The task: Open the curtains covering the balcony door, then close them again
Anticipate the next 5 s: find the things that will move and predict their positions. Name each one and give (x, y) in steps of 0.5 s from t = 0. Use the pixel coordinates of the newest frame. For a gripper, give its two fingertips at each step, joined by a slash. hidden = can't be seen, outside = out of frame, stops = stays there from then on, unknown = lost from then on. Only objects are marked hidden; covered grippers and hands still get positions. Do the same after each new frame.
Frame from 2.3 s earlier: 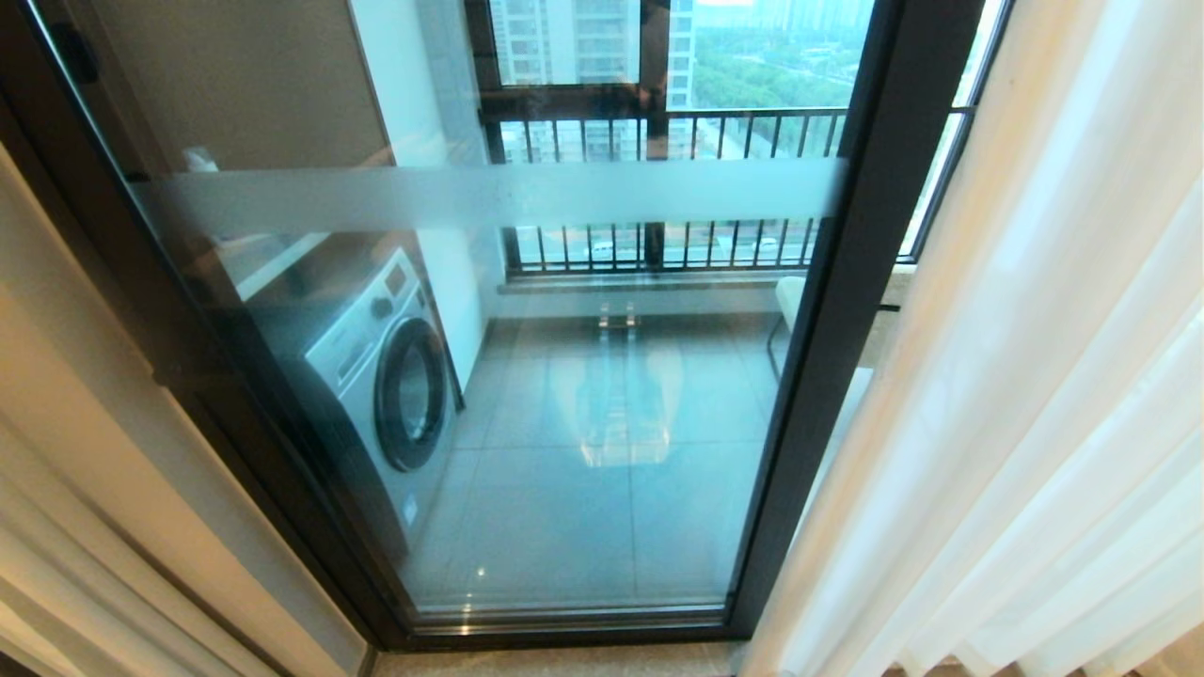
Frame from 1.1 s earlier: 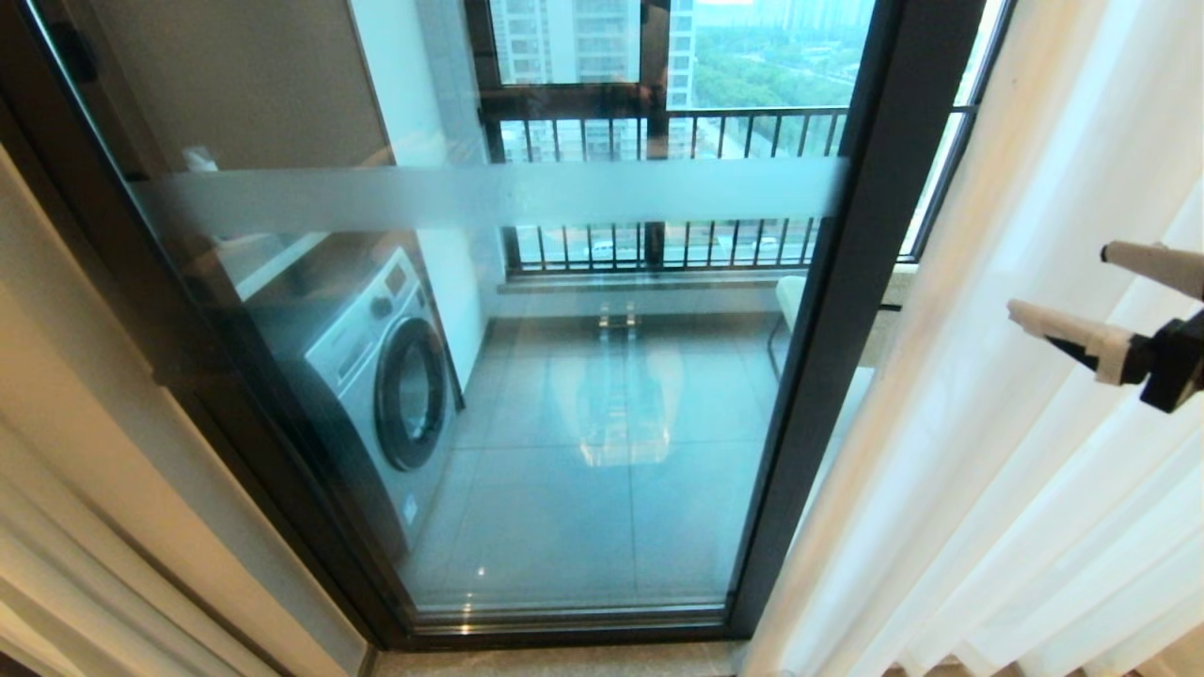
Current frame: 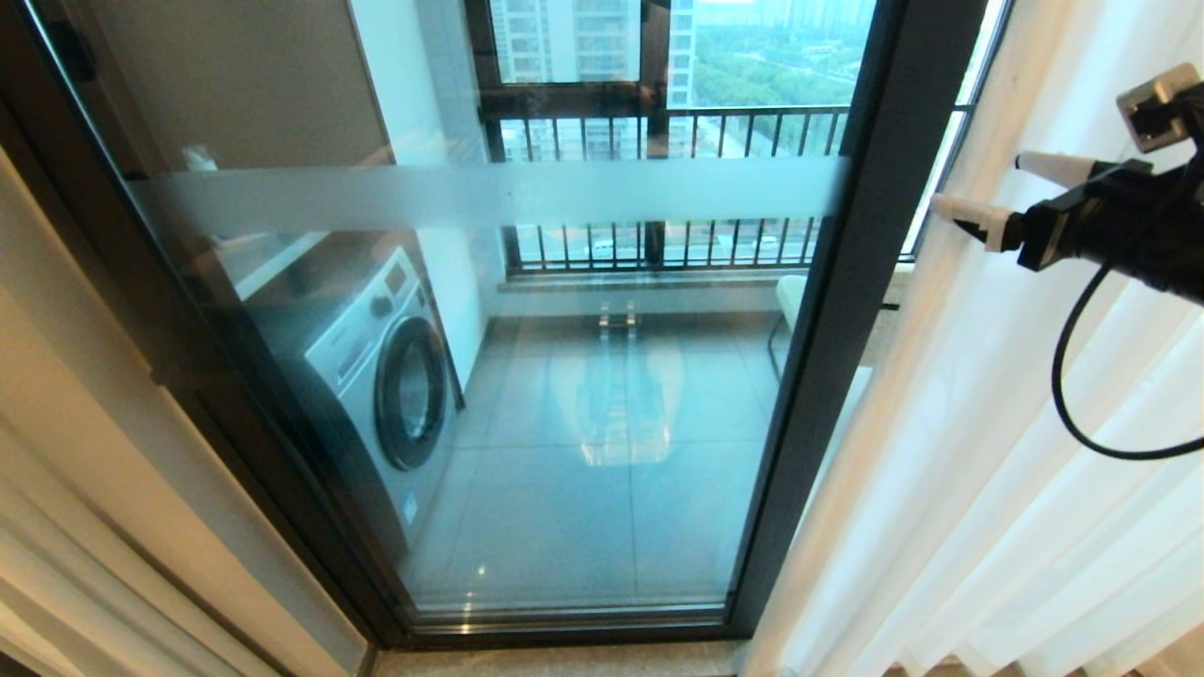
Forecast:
white sheer curtain: (1027, 385) (1019, 383) (1016, 380) (1018, 382) (1022, 384) (1026, 386) (1031, 389) (1038, 393) (1048, 401) (1057, 411) (1063, 418)
right gripper: (933, 201)/(1018, 162) (920, 187)/(1000, 152) (913, 178)/(995, 143) (911, 168)/(996, 132) (924, 170)/(1008, 134) (937, 172)/(1020, 136) (965, 158)/(1015, 139) (996, 139)/(1006, 132) (1051, 120)/(1058, 113) (1113, 99)/(1120, 91) (1141, 82)/(1149, 74)

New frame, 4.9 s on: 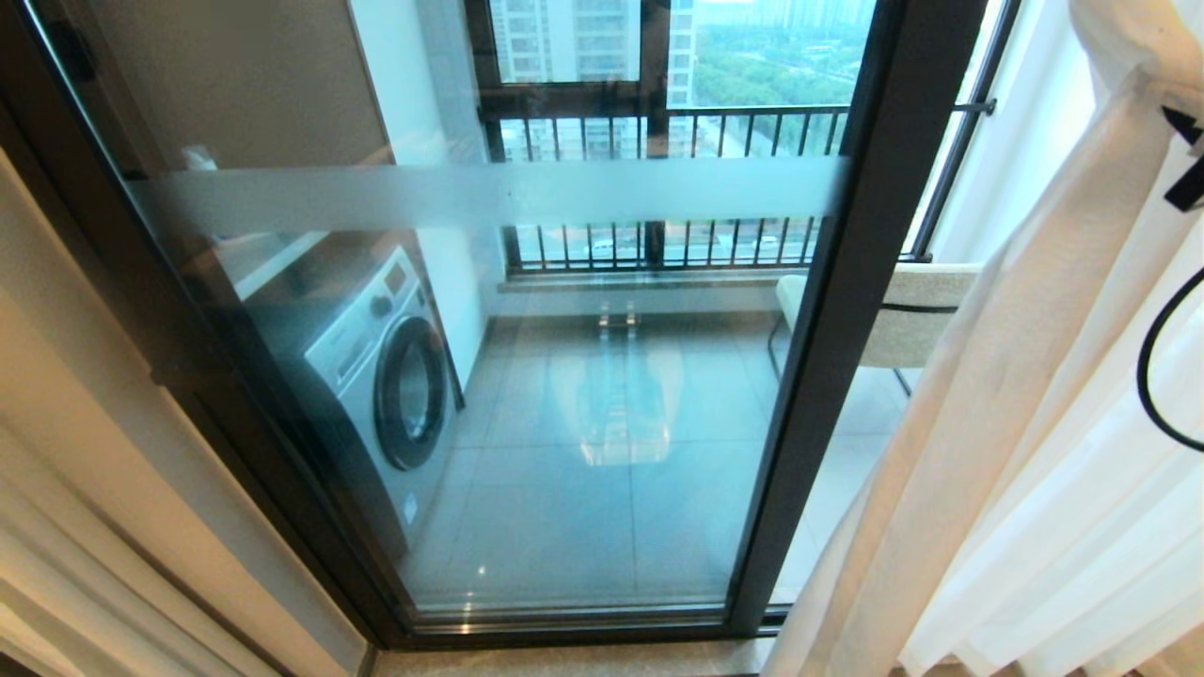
white sheer curtain: (1063, 418) (1064, 418) (1058, 403) (1049, 386) (1038, 367) (1016, 350) (984, 334) (950, 321) (911, 315) (876, 310) (855, 306)
right gripper: (1138, 83)/(1146, 75) (1149, 80)/(1157, 72) (1151, 87)/(1158, 80) (1150, 98)/(1157, 91) (1147, 104)/(1155, 96) (1148, 104)/(1155, 97) (1152, 101)/(1160, 94) (1155, 99)/(1163, 91) (1157, 97)/(1164, 89) (1160, 94)/(1168, 86) (1178, 91)/(1185, 84)

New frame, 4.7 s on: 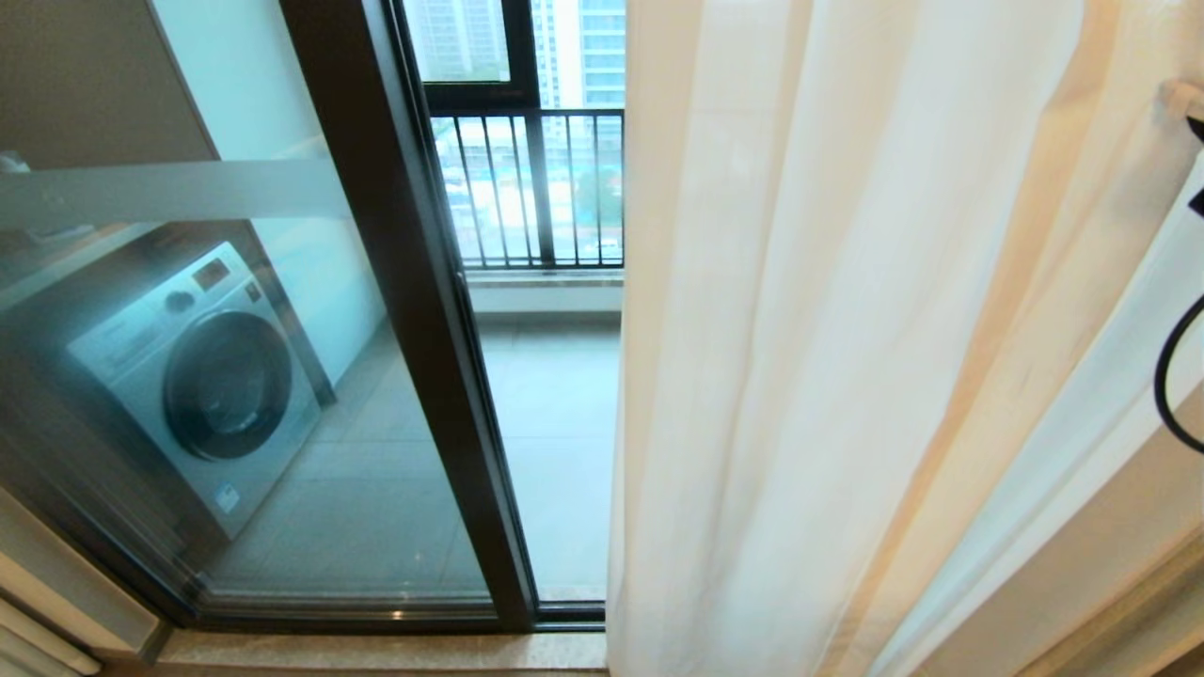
white sheer curtain: (862, 308) (850, 305) (850, 308) (863, 307) (875, 305) (896, 306) (923, 308) (950, 310) (995, 337) (1034, 385) (1058, 416)
right gripper: (1163, 92)/(1170, 85) (1188, 90)/(1195, 83) (1166, 88)/(1174, 81) (1173, 90)/(1181, 82) (1180, 92)/(1188, 84) outside outside outside outside outside outside

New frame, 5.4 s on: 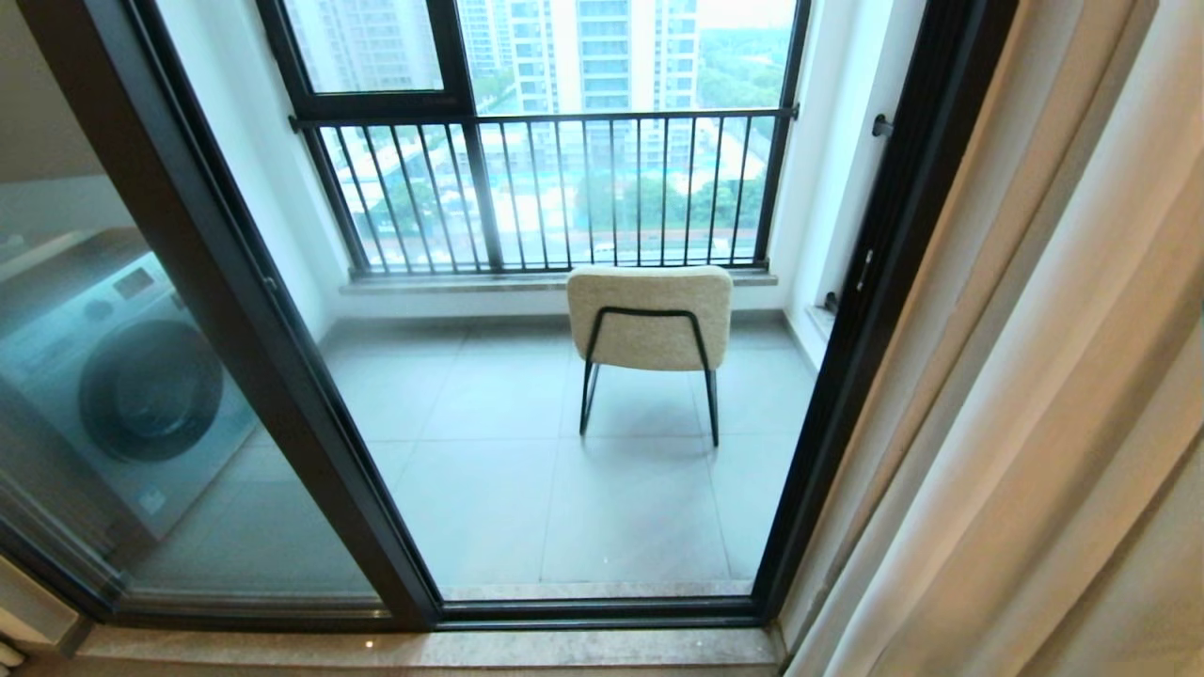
white sheer curtain: (1072, 433) (1068, 424) (1065, 410) (1057, 377) (1037, 362) (1017, 342) (1020, 342) (1024, 342) stops

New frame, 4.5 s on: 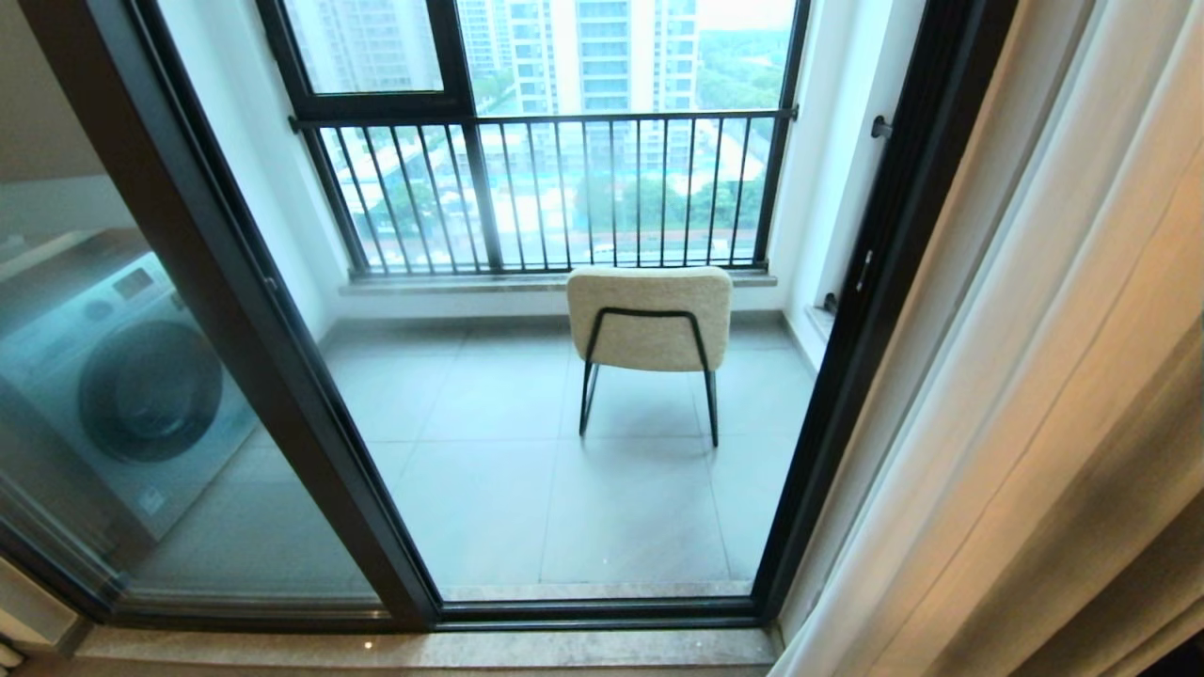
right gripper: outside outside outside outside outside outside outside outside outside (1176, 244)/(1181, 233) (1142, 187)/(1148, 176)

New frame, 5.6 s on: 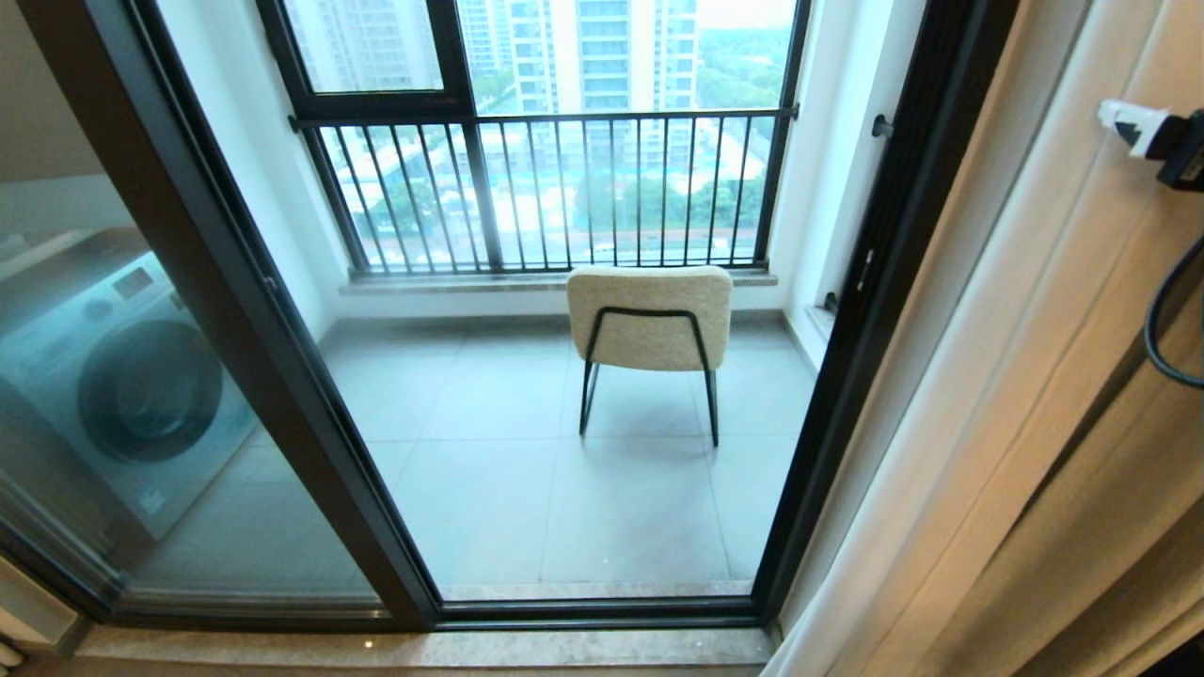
white sheer curtain: (1020, 338) (1005, 335) (990, 335) (983, 335) (978, 335) (966, 336) (952, 339) (938, 342) stops
right gripper: (1099, 115)/(1106, 105) (1083, 95)/(1090, 86) (1092, 104)/(1100, 94) (1109, 96)/(1118, 87) (1105, 79)/(1114, 70) (1093, 62)/(1103, 53) (1085, 50)/(1094, 41) (1076, 38)/(1085, 29) (1073, 34)/(1082, 25) stops

